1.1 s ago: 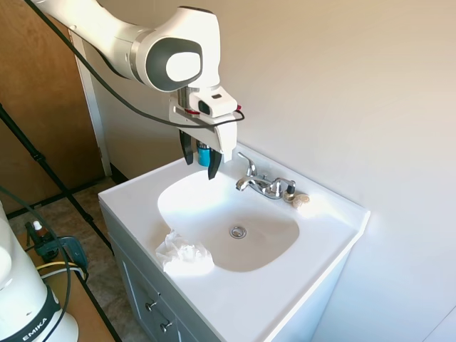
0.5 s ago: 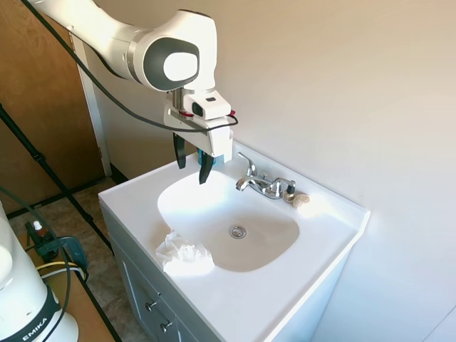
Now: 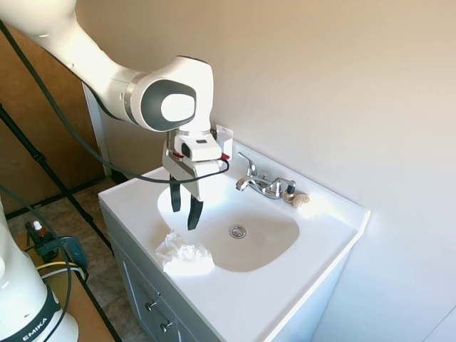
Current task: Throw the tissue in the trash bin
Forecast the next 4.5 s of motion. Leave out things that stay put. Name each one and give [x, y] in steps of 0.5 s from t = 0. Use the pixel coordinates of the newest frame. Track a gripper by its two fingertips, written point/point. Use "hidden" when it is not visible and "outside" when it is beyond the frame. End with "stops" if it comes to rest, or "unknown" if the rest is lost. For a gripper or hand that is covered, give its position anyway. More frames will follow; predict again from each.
crumpled white tissue: [184, 256] [184, 256] [184, 257] [186, 258] [185, 250] [179, 214] [162, 151] [149, 145] [150, 150] hidden
gripper: [192, 225]/[178, 208] [190, 246]/[178, 229] [191, 258]/[179, 239] [192, 257]/[182, 242] [189, 252]/[184, 245] [184, 206]/[184, 206] [164, 141]/[164, 141] [151, 139]/[151, 139] [152, 145]/[152, 145] [156, 141]/[150, 139]

